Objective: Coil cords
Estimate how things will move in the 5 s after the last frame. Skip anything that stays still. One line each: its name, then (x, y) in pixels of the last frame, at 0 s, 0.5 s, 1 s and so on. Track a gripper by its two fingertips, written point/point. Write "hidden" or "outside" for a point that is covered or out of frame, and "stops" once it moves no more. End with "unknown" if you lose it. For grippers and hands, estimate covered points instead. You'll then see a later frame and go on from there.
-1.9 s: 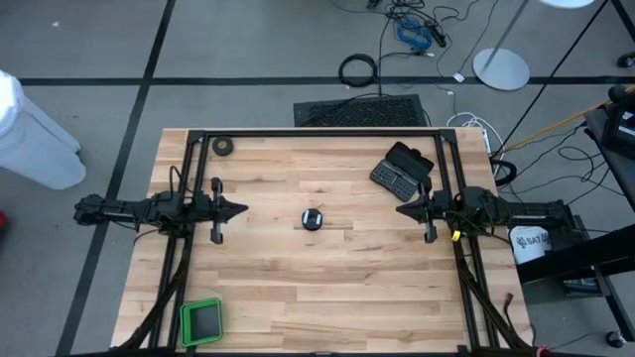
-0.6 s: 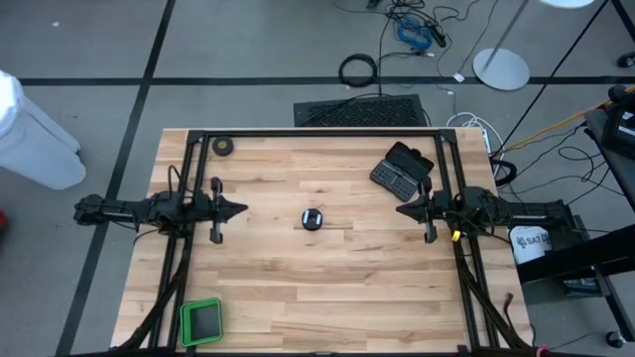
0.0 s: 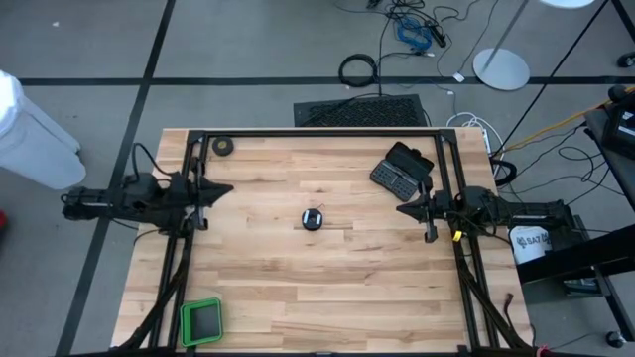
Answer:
robot's left gripper: (236, 187)/(236, 187) (252, 195)/(252, 195) (257, 196)/(257, 196) (266, 210)/(266, 212) (276, 208)/(276, 211) (282, 209)/(283, 215) (292, 226)/(291, 235) (301, 226)/(300, 235) (305, 224)/(303, 232) (305, 221)/(302, 229) (306, 218)/(303, 225)
robot's right gripper: (396, 208)/(396, 208) (400, 197)/(400, 197) (389, 188)/(389, 188) (373, 193)/(373, 193) (364, 197)/(364, 197) (360, 192)/(360, 192) (359, 197)/(359, 197) (353, 210)/(353, 210) stops

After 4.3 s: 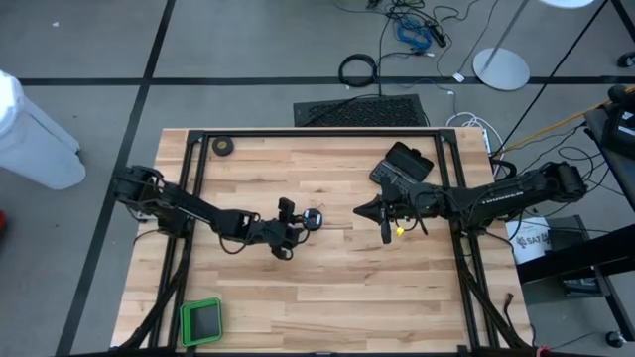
black spool of red wire: (313, 219) (313, 219) (313, 219) (314, 219) (315, 219) (316, 218) (318, 217) (321, 216) (324, 217) stops
robot's left gripper: (305, 222)/(303, 230) (305, 217)/(303, 224) (305, 220)/(302, 227) (306, 216)/(302, 222) (310, 216)/(307, 222) (311, 217)/(307, 222) (314, 217)/(312, 219) (314, 215)/(314, 215) (320, 215)/(320, 215) (323, 216)/(323, 216) (320, 211)/(320, 211)
robot's right gripper: (354, 211)/(354, 211) (354, 211)/(354, 211) (354, 211)/(354, 211) (354, 211)/(354, 211) (354, 211)/(354, 211) (354, 211)/(354, 211) (354, 211)/(354, 211) (354, 212)/(354, 212) (340, 221)/(340, 218) (336, 223)/(337, 213) (332, 219)/(333, 210)

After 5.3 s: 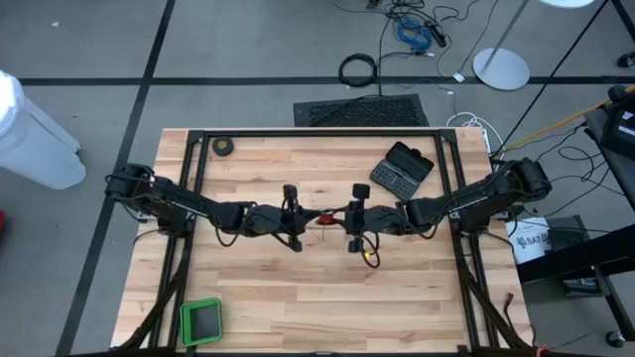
robot's left gripper: (320, 213)/(320, 213) (320, 215)/(320, 215) (320, 215)/(320, 215) (320, 214)/(320, 214) (321, 216)/(321, 216) (322, 213)/(322, 215) (304, 205)/(305, 214) (303, 215)/(304, 224) (311, 215)/(312, 224) (312, 209)/(314, 218) (314, 216)/(314, 217)

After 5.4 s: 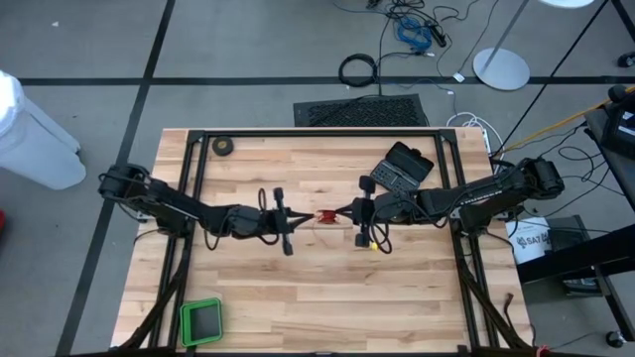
black spool of red wire: (328, 216) (328, 206) (330, 200) (333, 198) (336, 196) (335, 193) (330, 184) (326, 173) (327, 176) (327, 192) (325, 209)
robot's left gripper: (313, 216)/(313, 217) (318, 225)/(318, 225) (328, 232)/(328, 232) (320, 225)/(320, 225) (293, 210)/(293, 210) (278, 202)/(278, 202) (291, 224)/(291, 224) (317, 249)/(317, 249) (301, 239)/(302, 250) (289, 211)/(294, 225) (310, 221)/(313, 236)
robot's right gripper: (336, 211)/(336, 211) (335, 201)/(335, 201) (337, 194)/(337, 194) (338, 194)/(338, 194) (348, 192)/(348, 192) (344, 188)/(344, 188) (339, 179)/(339, 179) (337, 170)/(337, 170) (337, 173)/(337, 173) (336, 183)/(336, 183) (333, 204)/(333, 204)

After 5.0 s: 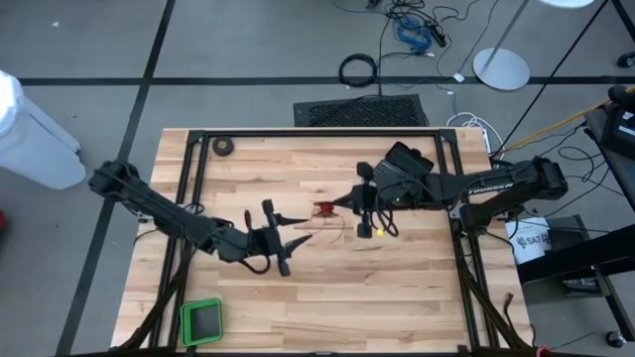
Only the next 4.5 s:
robot's left gripper: (310, 221)/(313, 236) (318, 221)/(321, 236) (320, 219)/(322, 230) (321, 220)/(321, 223) (321, 219)/(321, 219) (320, 224)/(320, 224) (321, 226)/(321, 226) (320, 221)/(321, 228) (306, 220)/(308, 229) (298, 219)/(300, 228)
robot's right gripper: (333, 204)/(333, 204) (331, 211)/(331, 211) (331, 210)/(331, 210) (331, 210)/(331, 210) (330, 211)/(330, 208) (332, 219)/(331, 209) (331, 216)/(331, 215) (331, 215)/(331, 215) (335, 208)/(335, 208) (337, 206)/(337, 206)

